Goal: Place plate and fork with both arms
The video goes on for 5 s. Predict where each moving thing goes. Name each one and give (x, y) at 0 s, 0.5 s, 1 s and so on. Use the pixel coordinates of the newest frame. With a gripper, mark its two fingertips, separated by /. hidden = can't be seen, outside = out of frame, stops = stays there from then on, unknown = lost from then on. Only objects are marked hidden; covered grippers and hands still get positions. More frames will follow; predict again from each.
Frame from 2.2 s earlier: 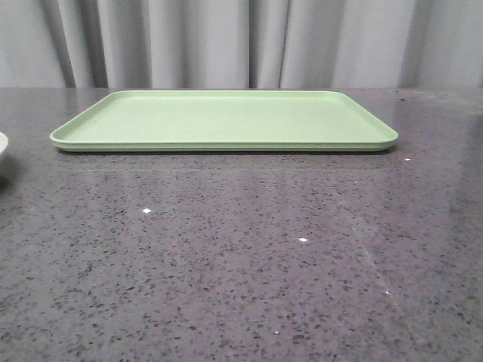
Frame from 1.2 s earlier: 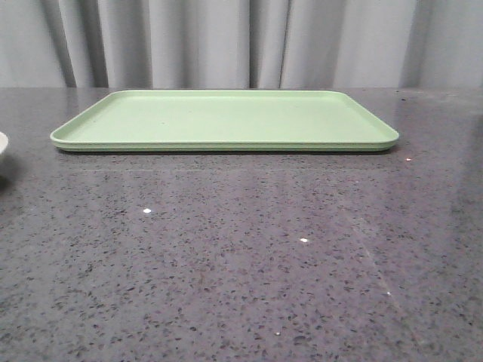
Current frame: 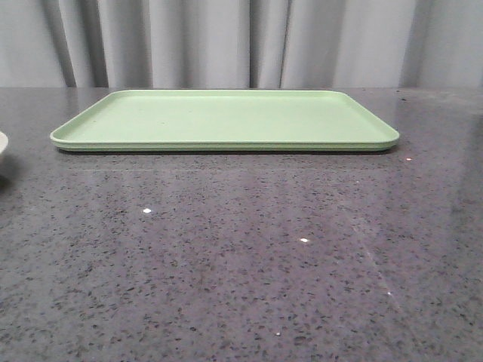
cream round plate: (2, 145) (2, 145) (2, 145) (2, 145) (2, 145) (2, 145) (2, 145) (2, 143) (13, 107) (42, 55) (103, 36)
yellow plastic fork: hidden hidden hidden hidden hidden hidden hidden hidden hidden (36, 46) (135, 31)
robot's left gripper: outside outside outside outside outside outside outside outside outside outside (48, 26)/(49, 24)

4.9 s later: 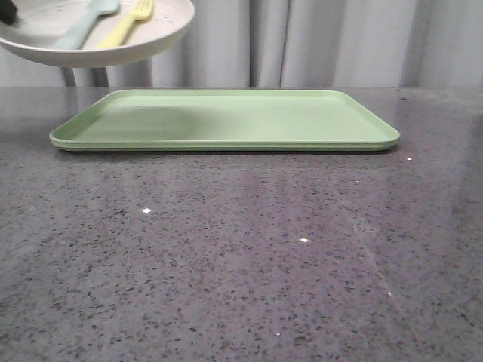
cream round plate: (94, 29) (140, 63) (185, 96) (205, 110) stops
yellow plastic fork: (127, 24) (170, 58) (212, 92) (229, 107) (229, 109) (229, 109) (229, 109) (230, 109) (230, 110) (231, 110) (245, 97)
light blue spoon: (88, 23) (133, 57) (179, 91) (197, 106) stops
robot's left gripper: (13, 20)/(15, 19) (127, 65)/(129, 64) (133, 101)/(135, 100) (124, 107)/(146, 93) (86, 43)/(112, 31) outside outside outside stops
robot's right gripper: outside outside outside outside outside outside outside (236, 18)/(277, 23) (220, 92)/(259, 95) (215, 112)/(253, 115) (229, 114)/(235, 115)

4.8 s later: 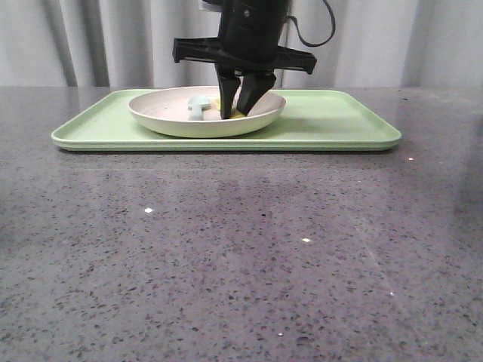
yellow plastic fork: (231, 110) (265, 78) (300, 45) (304, 71) (308, 96) (312, 116) stops
robot's right gripper: (225, 113)/(240, 114) (229, 107)/(235, 108) (296, 49)/(302, 50) (319, 81)/(326, 82) (311, 90)/(332, 93) (309, 66)/(330, 69) (345, 35)/(370, 37) (406, 13)/(435, 17) (474, 26)/outside outside outside

